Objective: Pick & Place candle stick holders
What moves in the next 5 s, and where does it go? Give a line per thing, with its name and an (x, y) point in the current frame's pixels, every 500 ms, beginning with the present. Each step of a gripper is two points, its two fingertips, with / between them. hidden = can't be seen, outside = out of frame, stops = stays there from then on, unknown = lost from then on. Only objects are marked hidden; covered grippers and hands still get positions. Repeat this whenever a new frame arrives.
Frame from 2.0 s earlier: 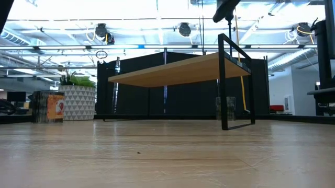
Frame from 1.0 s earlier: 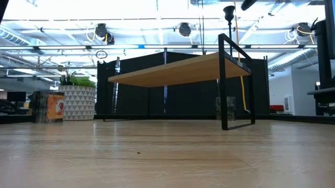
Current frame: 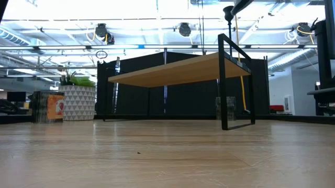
tall black candlestick holder: (238, 1) (229, 1) (216, 1) (197, 3) (196, 13) (199, 23) (203, 23) (204, 23) (204, 25) (199, 28) (196, 29)
robot's right gripper: outside outside outside outside outside (193, 11)/(194, 12) (196, 3)/(198, 4) (197, 5)/(198, 7) (197, 8)/(198, 9) (195, 7)/(200, 10) (195, 5)/(201, 9)

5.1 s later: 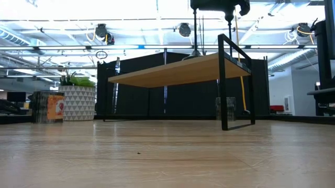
tall black candlestick holder: (195, 29) (195, 29) (195, 29) (195, 28) (195, 27) (197, 27) (203, 26) (209, 26) stops
robot's right gripper: (195, 5)/(201, 9) (194, 7)/(200, 12) (191, 15)/(197, 20) (190, 20)/(194, 25) (191, 21)/(192, 22) (195, 17)/(195, 18) (204, 9)/(204, 10) (205, 16)/(205, 16) (204, 15)/(207, 18) (209, 4)/(212, 8) outside

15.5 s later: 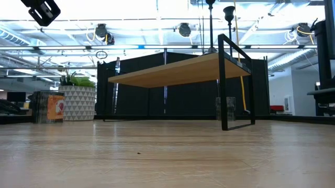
medium black candlestick holder: hidden (194, 1) (196, 14) (197, 22) (197, 22) (197, 22) (196, 20) (195, 21) (194, 22) (192, 22) (188, 18)
robot's left gripper: outside outside outside outside outside outside (197, 9)/(201, 2) (204, 13)/(207, 7) (205, 11)/(208, 4) (206, 10)/(208, 3) (205, 11)/(206, 7)
robot's right gripper: outside outside outside (209, 6)/(209, 7) (210, 6)/(210, 7) (210, 5)/(210, 6) (210, 3)/(210, 4) (211, 9)/(212, 10) (209, 9)/(209, 10) (206, 6)/(206, 6) (204, 1)/(204, 2)

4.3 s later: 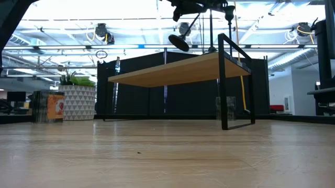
medium black candlestick holder: (193, 23) (189, 20) (187, 18) (186, 20) (185, 23) (187, 24) (190, 26) (189, 22) (187, 16) (190, 18) (193, 20)
robot's left gripper: (206, 10)/(208, 3) (204, 13)/(207, 6) (206, 9)/(206, 8) (204, 12)/(204, 11) (203, 14)/(203, 13) (202, 18)/(202, 18) (206, 20)/(206, 19) (204, 5)/(204, 4) outside outside (204, 2)/(204, 1)
robot's right gripper: (207, 7)/(207, 8) (204, 2)/(204, 3) (203, 1)/(203, 2) outside/(203, 3) outside outside outside stops

